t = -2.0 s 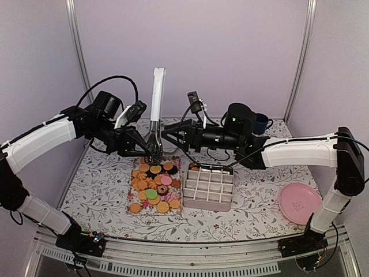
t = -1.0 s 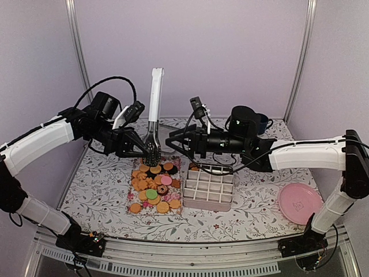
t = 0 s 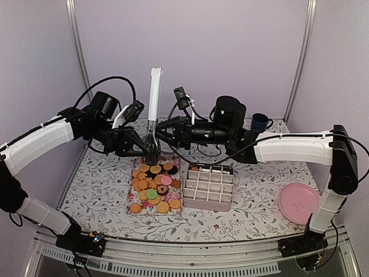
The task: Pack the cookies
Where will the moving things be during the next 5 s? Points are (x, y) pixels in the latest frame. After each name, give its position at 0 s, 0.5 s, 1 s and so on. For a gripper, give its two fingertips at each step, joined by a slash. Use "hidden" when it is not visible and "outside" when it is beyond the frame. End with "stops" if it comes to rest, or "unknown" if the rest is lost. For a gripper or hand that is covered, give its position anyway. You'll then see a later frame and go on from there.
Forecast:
white-handled metal tongs: (154, 117) (155, 119) (155, 117) (156, 119) (156, 124) (157, 135) (160, 141) (160, 144) (161, 147) (161, 150) (161, 175)
robot's left gripper: (149, 153)/(149, 153) (149, 155)/(149, 155) (147, 154)/(147, 154) (142, 157)/(142, 157) (140, 161)/(140, 161) (142, 168)/(142, 168) (146, 171)/(146, 171) (146, 173)/(146, 173) (145, 177)/(145, 177) (143, 179)/(143, 179) (143, 177)/(142, 180)
robot's right gripper: (151, 132)/(153, 129) (151, 130)/(151, 129) (156, 125)/(156, 124) (161, 127)/(161, 127) (158, 128)/(161, 126) (170, 145)/(180, 134) (165, 143)/(167, 130) (161, 144)/(163, 131) (159, 144)/(161, 131) (159, 151)/(162, 140) (158, 153)/(161, 145)

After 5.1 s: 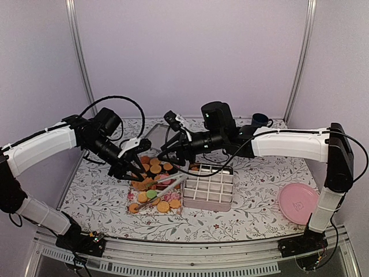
white-handled metal tongs: (161, 189) (161, 204) (161, 204) (162, 202) (164, 191) (167, 179) (168, 171) (169, 165) (168, 162) (168, 160) (173, 160)
robot's left gripper: (145, 172)/(143, 180) (141, 185)/(140, 194) (138, 206)/(136, 214) (138, 209)/(138, 209) (143, 201)/(143, 201) (145, 191)/(145, 191) (146, 186)/(146, 186) (147, 184)/(147, 184) (150, 175)/(149, 179) (123, 154)/(127, 165) (108, 152)/(114, 162)
robot's right gripper: (159, 157)/(163, 149) (164, 160)/(169, 153) (174, 164)/(181, 157) (182, 174)/(190, 164) (189, 177)/(197, 162) (186, 175)/(193, 158) (179, 174)/(185, 160) (173, 168)/(175, 157) (171, 161)/(174, 155) (166, 156)/(171, 149) (168, 158)/(174, 151)

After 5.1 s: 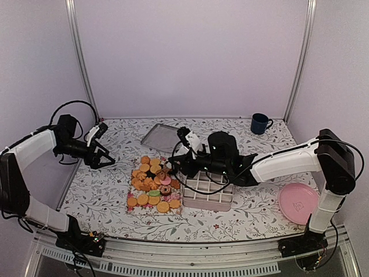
white-handled metal tongs: (175, 160) (175, 163) (176, 162) (179, 151) (203, 147) (218, 136) (211, 123) (201, 113) (184, 134) (170, 154) (167, 159)
pink round cookie: (165, 180) (165, 180) (167, 181) (169, 172) (200, 142) (202, 116) (200, 116) stops
robot's left gripper: (109, 153)/(114, 162) (110, 154)/(115, 163) (112, 155)/(117, 163) (113, 154)/(117, 161) (113, 153)/(117, 160) (113, 153)/(118, 160) (114, 154)/(119, 161) (114, 157)/(119, 163) (114, 160)/(120, 167) stops
robot's right gripper: (169, 160)/(176, 153) (169, 163)/(176, 156) (170, 162)/(175, 157) (175, 148)/(180, 143) (205, 142)/(210, 138) (209, 132)/(214, 129) (193, 125)/(196, 123) (195, 110)/(198, 109) (163, 144)/(167, 141) (163, 155)/(167, 151) (160, 158)/(166, 152)

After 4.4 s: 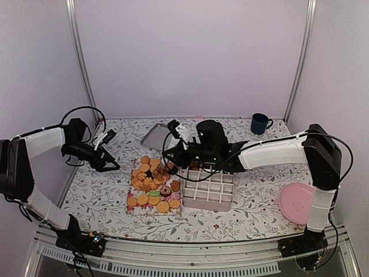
white-handled metal tongs: (170, 154) (167, 158) (164, 163) (161, 161) (158, 158) (164, 163) (171, 168) (168, 169) (166, 168) (168, 163) (170, 164)
orange round cookie: (159, 179) (159, 179) (159, 179) (159, 179) (158, 179) (157, 180) (155, 181) (150, 182) (148, 182) (149, 180) (151, 182)
robot's right gripper: (163, 155)/(167, 150) (161, 157)/(167, 152) (158, 159)/(164, 153) (151, 148)/(157, 143) (149, 151)/(155, 145) (159, 162)/(165, 157) (160, 170)/(167, 164) (160, 178)/(166, 171) (158, 173)/(163, 169) (160, 169)/(164, 165) (166, 166)/(170, 162)

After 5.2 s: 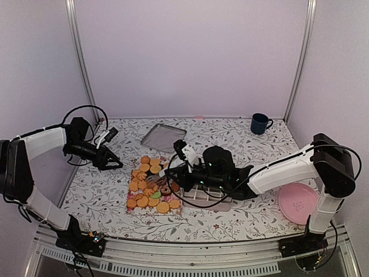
white-handled metal tongs: (171, 167) (171, 167) (172, 167) (176, 166) (181, 158) (191, 147) (218, 143) (223, 143) (222, 145) (221, 145) (212, 144)
orange round cookie: (152, 185) (152, 185) (153, 185) (157, 184) (164, 174) (174, 160) (201, 158) (208, 160) (207, 163) (206, 167) (206, 169)
robot's left gripper: (118, 160)/(122, 166) (119, 160)/(123, 166) (119, 160)/(123, 166) (119, 160)/(123, 166) (120, 161)/(123, 166) (121, 162)/(125, 167) (121, 166)/(125, 170) (119, 168)/(124, 173) (118, 167)/(124, 172) (118, 160)/(125, 167) (108, 155)/(117, 161)
robot's right gripper: (166, 172)/(170, 168) (166, 172)/(171, 168) (169, 171)/(174, 166) (171, 169)/(176, 166) (174, 167)/(178, 165) (193, 137)/(197, 136) (220, 138)/(224, 136) (217, 143)/(221, 141) (216, 145)/(220, 143) (215, 147)/(220, 143) (209, 134)/(214, 130)

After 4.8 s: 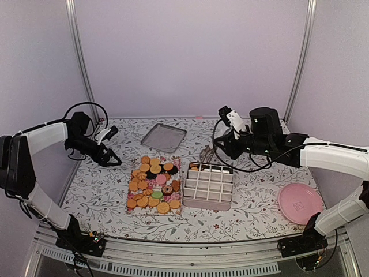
white-handled metal tongs: (220, 141) (194, 150) (167, 160) (151, 168) (154, 172) (159, 171) (163, 167) (168, 164) (172, 161) (189, 157) (212, 151)
green round cookie: (157, 194) (157, 194) (157, 194) (157, 194) (157, 194) (159, 192) (162, 190) stops
robot's left gripper: (112, 156)/(121, 163) (105, 155)/(115, 161) (105, 154)/(114, 160) (106, 153)/(115, 159) stops
robot's right gripper: (214, 141)/(219, 137) (164, 153)/(169, 146) (150, 172)/(156, 164) (147, 167)/(152, 159) (151, 173)/(156, 166) (157, 170)/(160, 165) (161, 164)/(164, 160) (169, 156)/(173, 153) (172, 158)/(175, 155) (182, 140)/(186, 137) (227, 135)/(231, 133)

